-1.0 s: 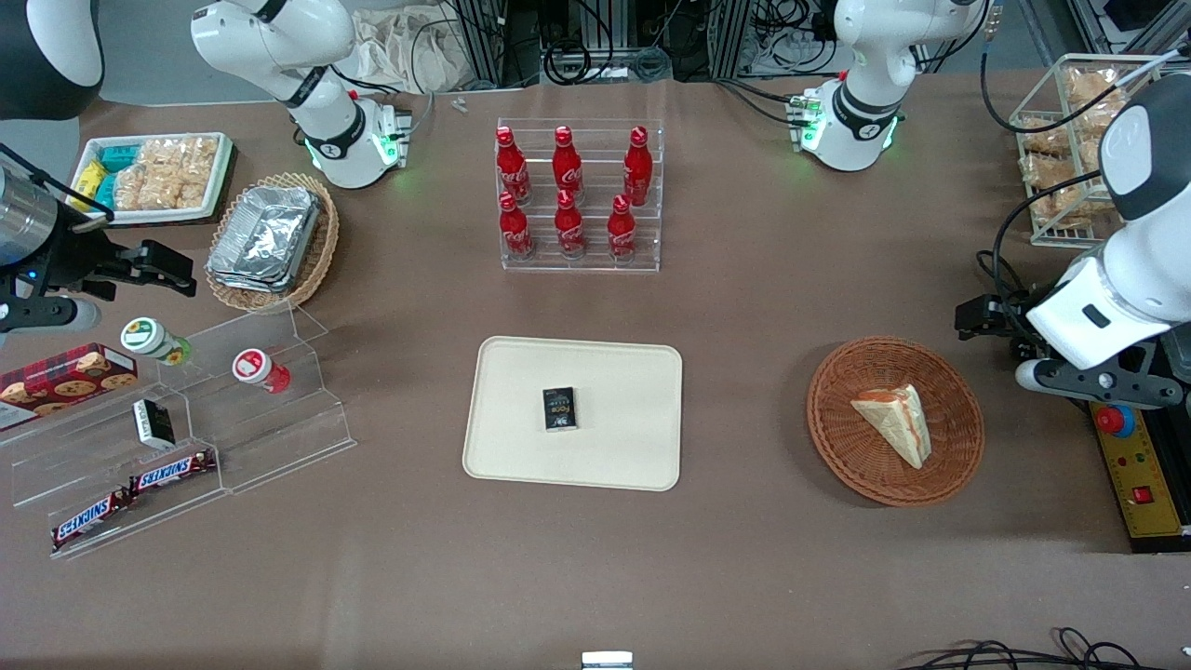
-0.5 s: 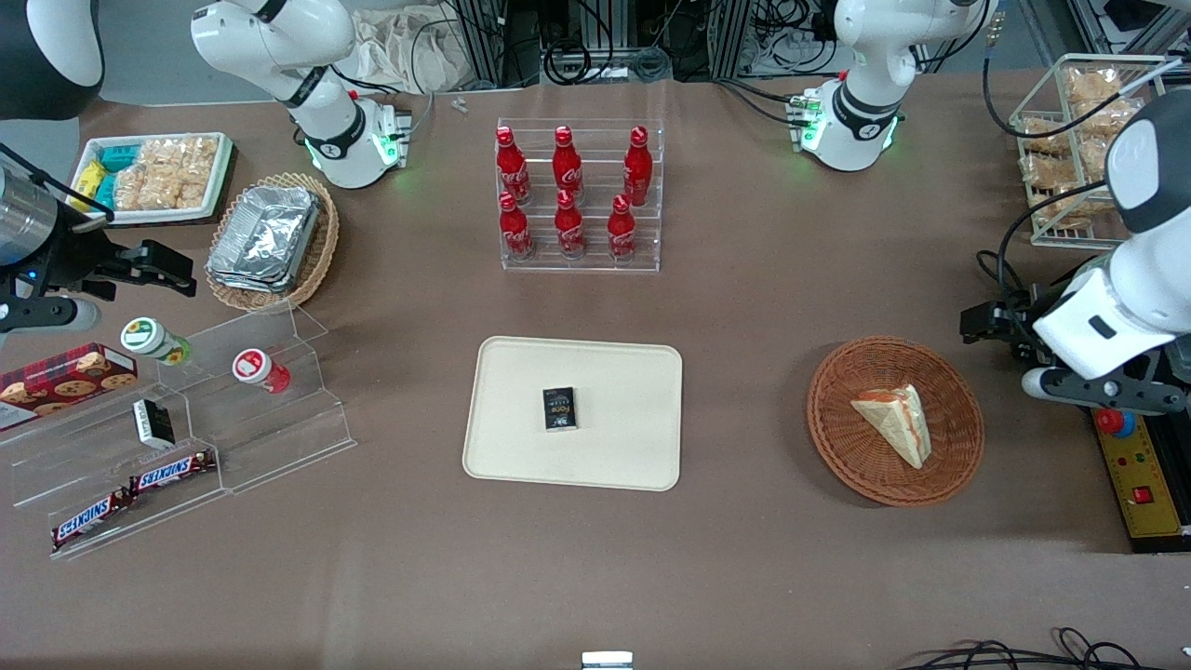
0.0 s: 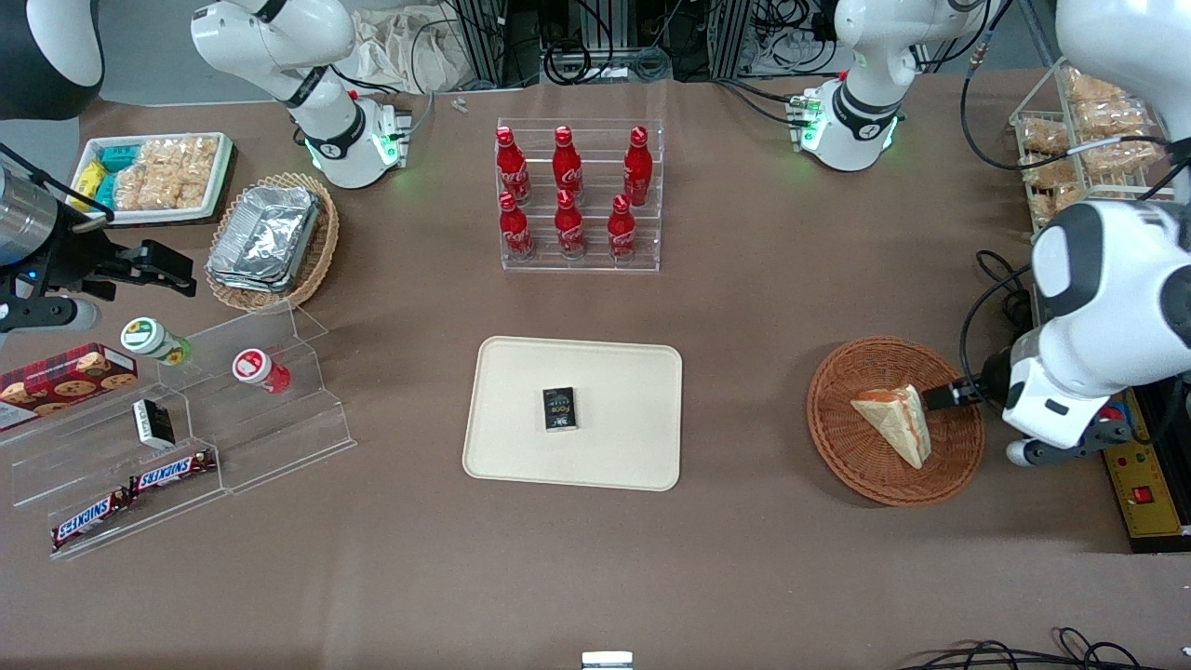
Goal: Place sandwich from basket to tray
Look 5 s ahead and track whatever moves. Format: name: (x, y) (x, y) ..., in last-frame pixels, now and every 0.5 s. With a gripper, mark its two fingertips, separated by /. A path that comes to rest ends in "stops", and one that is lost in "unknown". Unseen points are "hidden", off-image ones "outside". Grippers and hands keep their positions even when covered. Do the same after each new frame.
triangular sandwich: (897, 421) (897, 421) (897, 421) (899, 420) (903, 411) (875, 380) (713, 404) hidden hidden hidden (649, 423)
gripper: (933, 411)/(991, 395) (904, 441)/(942, 409) (896, 436)/(930, 404) (892, 432)/(914, 412) (906, 422)/(919, 412) (891, 374)/(904, 370) (711, 388)/(723, 389) (646, 411)/(657, 412) (643, 417)/(665, 418) (633, 419)/(685, 422) (752, 410)/(816, 401)

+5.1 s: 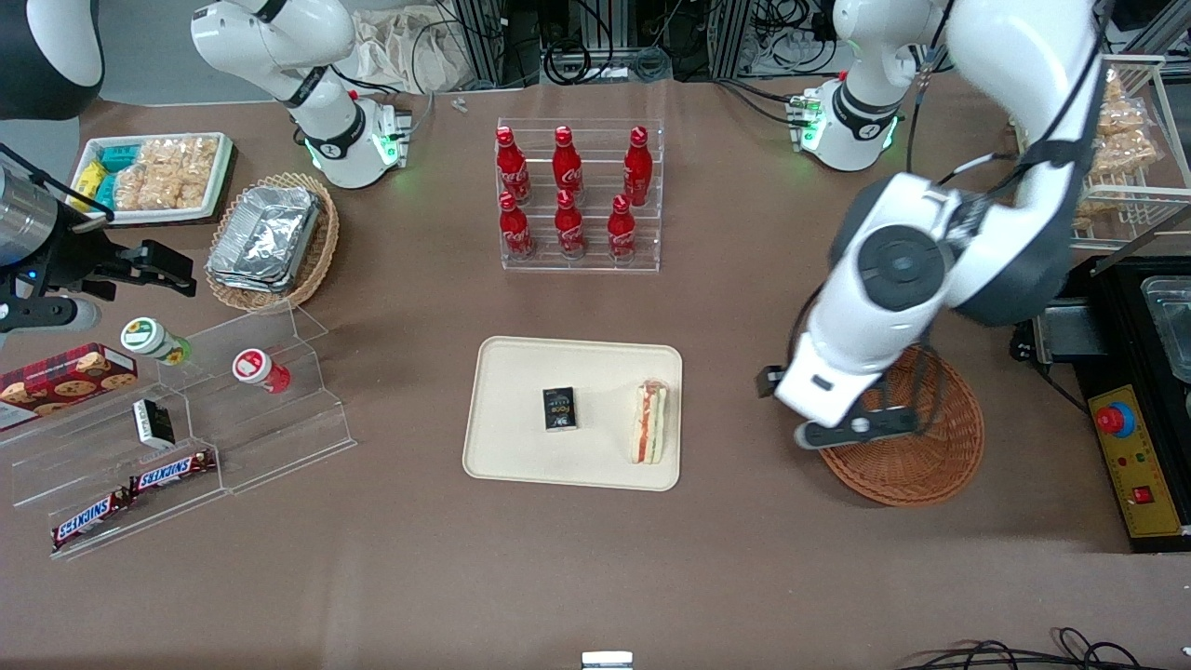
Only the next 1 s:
gripper: (776, 406)/(840, 395) (903, 374)/(970, 369) (924, 367)/(992, 365)

